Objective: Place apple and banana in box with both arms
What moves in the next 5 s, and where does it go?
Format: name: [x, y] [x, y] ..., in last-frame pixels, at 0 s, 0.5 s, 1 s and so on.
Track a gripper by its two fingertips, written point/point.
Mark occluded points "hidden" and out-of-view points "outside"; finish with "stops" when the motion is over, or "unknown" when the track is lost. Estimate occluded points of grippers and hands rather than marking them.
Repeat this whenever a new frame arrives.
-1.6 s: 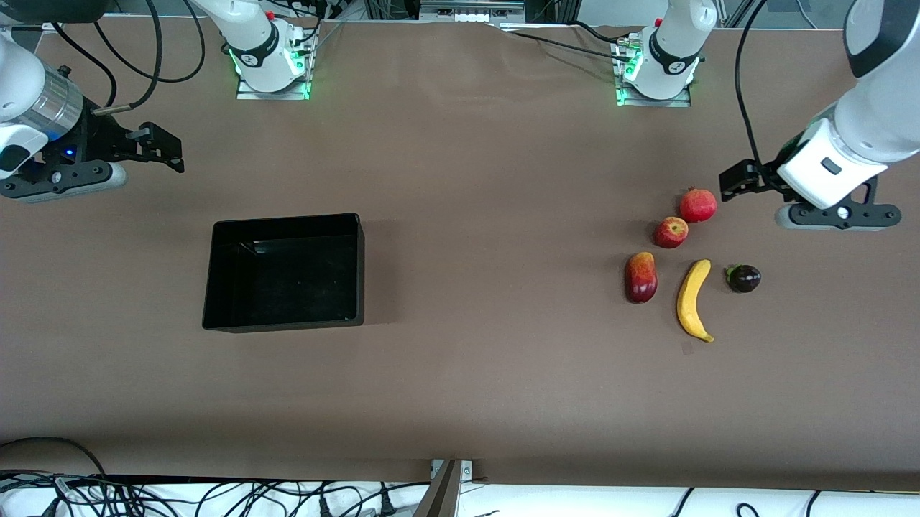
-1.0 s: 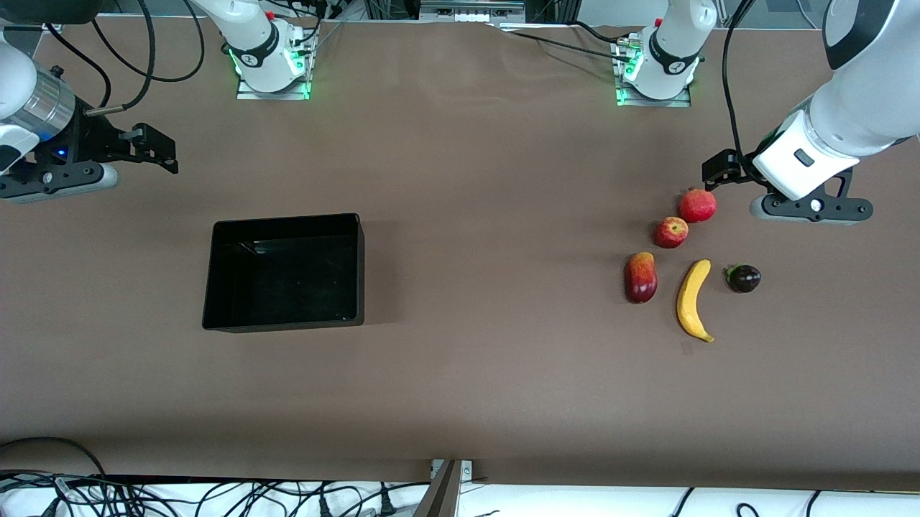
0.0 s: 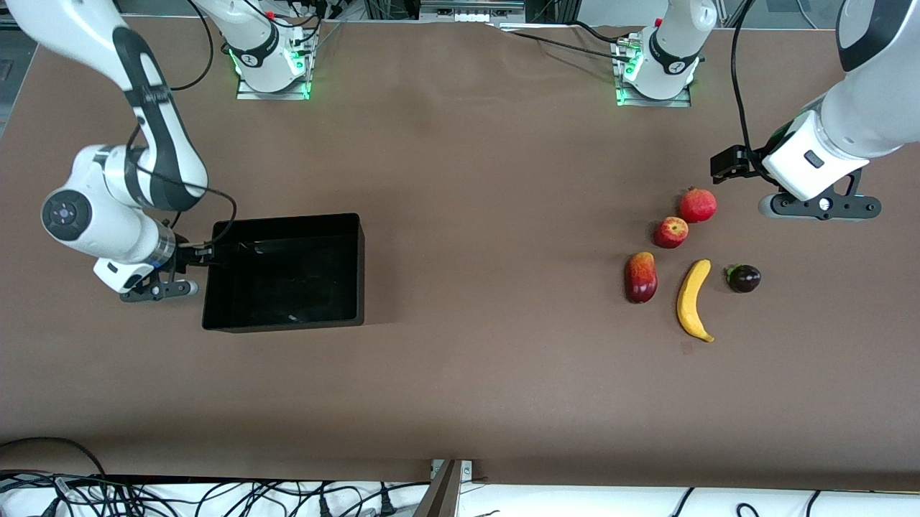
black box: [285, 271] [281, 272] [293, 274] [364, 275] [473, 266] [540, 254] stops
robot's left gripper: [717, 178]/[775, 180] [708, 189]/[764, 192] [705, 204]/[760, 207] [702, 209]/[757, 212] [701, 209]/[757, 212] [701, 209]/[757, 212] [701, 209]/[756, 213] [701, 209]/[756, 213] [686, 210]/[739, 214] [657, 230]/[702, 236] [651, 224]/[691, 231]
robot's right gripper: [184, 268]/[224, 264] [197, 270]/[220, 268] [209, 274]/[211, 273] [280, 277]/[282, 277] [398, 252]/[400, 252] [470, 234]/[472, 234] [472, 235]/[486, 237] [368, 254]/[414, 261] [208, 184]/[263, 185] [108, 164]/[162, 162] [109, 153]/[165, 151]

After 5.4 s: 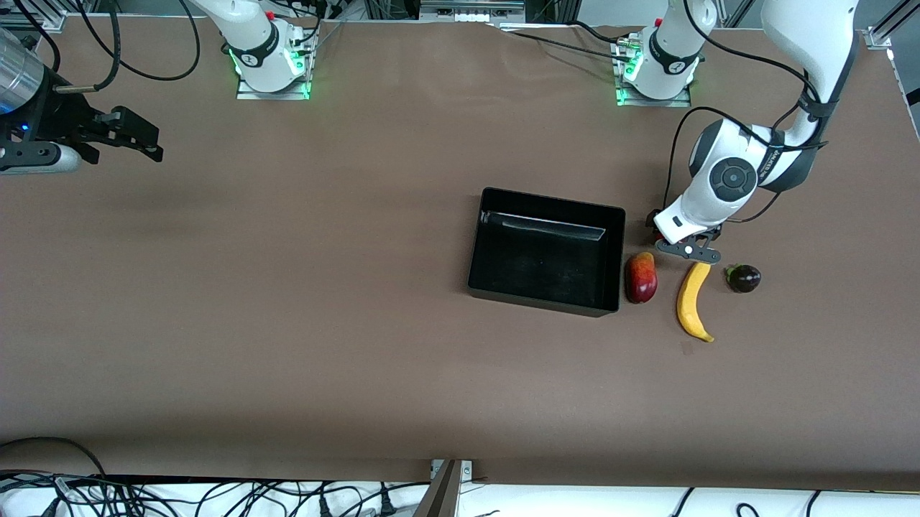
yellow banana: [691, 300] [691, 300] [691, 300] [691, 300] [691, 300] [691, 300] [691, 300] [694, 302] [653, 283] [569, 241] [550, 246]
robot's left gripper: [657, 231]/[693, 238] [665, 238]/[692, 244] [615, 232]/[646, 235] [567, 236]/[594, 236] [566, 237]/[604, 237] [650, 260]/[695, 268] [669, 292]/[706, 309] [678, 296]/[697, 304] [684, 289]/[698, 296] [559, 245]/[574, 248] [516, 246]/[531, 249]
robot's right gripper: [100, 158]/[158, 156] [102, 166]/[160, 164] [105, 172]/[163, 170] [111, 177]/[168, 175] stops

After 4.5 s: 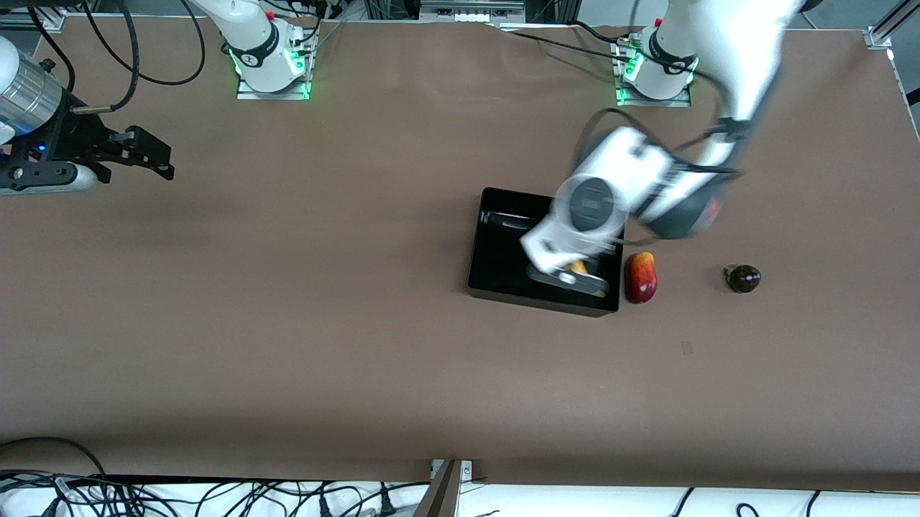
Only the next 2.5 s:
yellow banana: [569, 241] [551, 246] [532, 251] [520, 254] stops
robot's left gripper: [565, 247]/[580, 251] [517, 246]/[531, 249] [527, 268]/[568, 271] [641, 259]/[694, 256] [727, 207]/[785, 208] [717, 200]/[773, 201]

